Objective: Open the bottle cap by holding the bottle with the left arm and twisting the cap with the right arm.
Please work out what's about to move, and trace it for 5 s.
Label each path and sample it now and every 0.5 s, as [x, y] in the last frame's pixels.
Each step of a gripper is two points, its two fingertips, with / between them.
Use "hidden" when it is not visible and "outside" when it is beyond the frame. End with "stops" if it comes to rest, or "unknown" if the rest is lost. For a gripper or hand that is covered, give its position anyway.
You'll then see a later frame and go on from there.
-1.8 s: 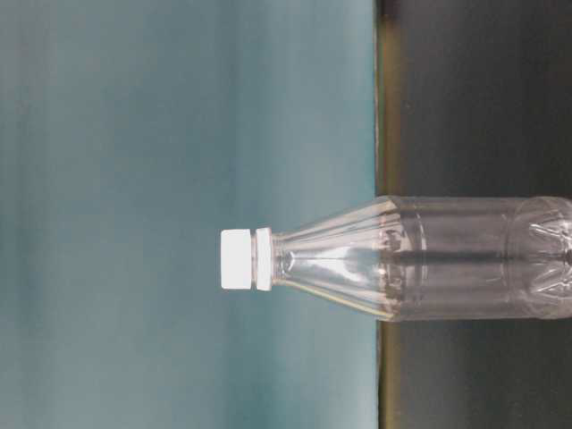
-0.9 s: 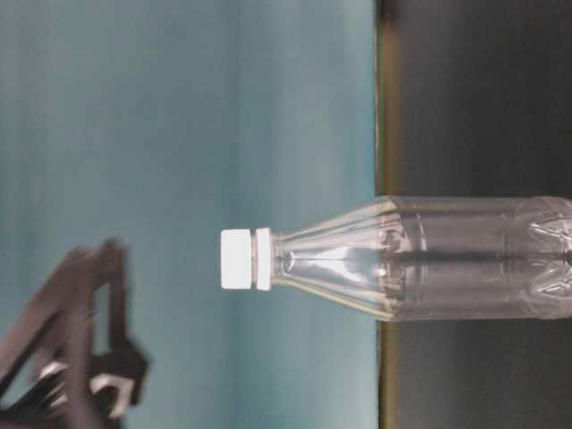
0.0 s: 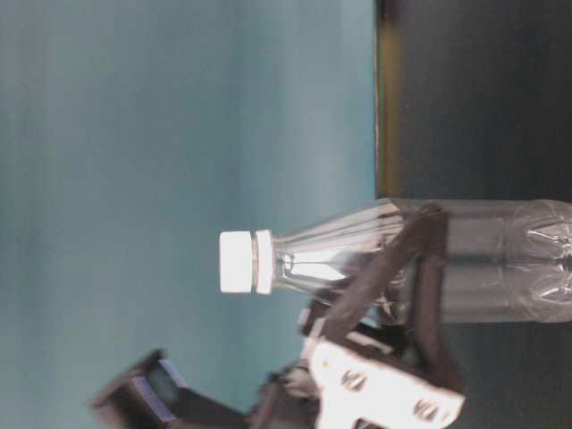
clear plastic bottle: [417, 262] [416, 267] [417, 266] [400, 254] [392, 245] [415, 248] [417, 252] [417, 253] [417, 251] [418, 252] [418, 256]
white bottle cap: [236, 262] [233, 273] [234, 266] [206, 244] [196, 228] [233, 233] [233, 244] [235, 247] [235, 243] [235, 246] [235, 255]
left gripper: outside outside outside outside outside [87, 136]/[138, 112] [136, 264]/[173, 201] [205, 277]/[228, 212] [225, 256]/[234, 220] [233, 242]/[232, 240] [237, 237]/[231, 261]
right gripper: [437, 208]/[366, 254] [560, 229]/[457, 258] [568, 223]/[440, 245] [549, 217]/[425, 234] [541, 213]/[420, 227] [562, 217]/[441, 234] [564, 216]/[445, 236] stops

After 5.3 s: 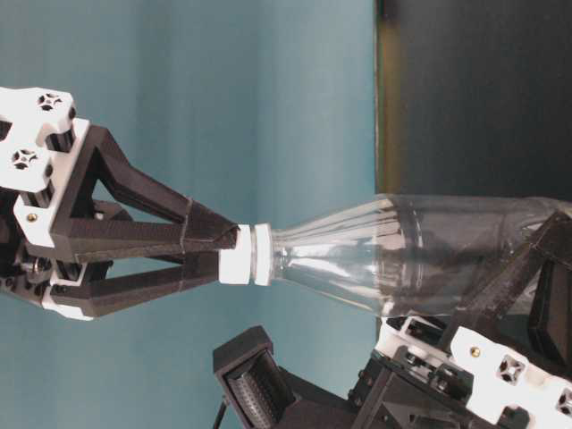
white bottle cap: [234, 254] [235, 256] [235, 255] [235, 255] [235, 250] [234, 243] [230, 247] [230, 248] [234, 248] [234, 247] [234, 242]
left gripper: [239, 234]/[231, 264] [245, 215]/[236, 245] [182, 262]/[204, 228] [188, 297]/[216, 215] [232, 283]/[249, 214] [250, 263]/[255, 223] [247, 255]/[245, 234] [248, 242]/[244, 250] [256, 229]/[248, 263] [263, 221]/[254, 271] [265, 215]/[256, 268]
right gripper: [565, 214]/[449, 240] [564, 212]/[448, 239] [563, 211]/[447, 238] [563, 211]/[447, 238] [562, 210]/[446, 236] [559, 208]/[444, 233] [555, 206]/[441, 232] [557, 205]/[442, 232] [565, 207]/[449, 234] [567, 203]/[450, 232] [567, 199]/[450, 229]

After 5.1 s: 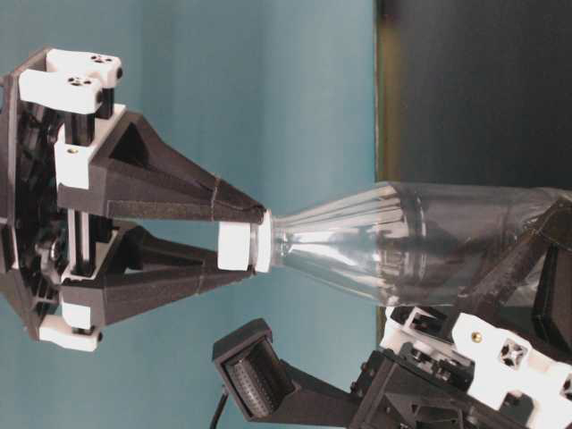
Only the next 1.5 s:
left gripper: [265, 214]/[256, 267] [275, 199]/[248, 263] [263, 162]/[227, 230] [190, 71]/[176, 123]

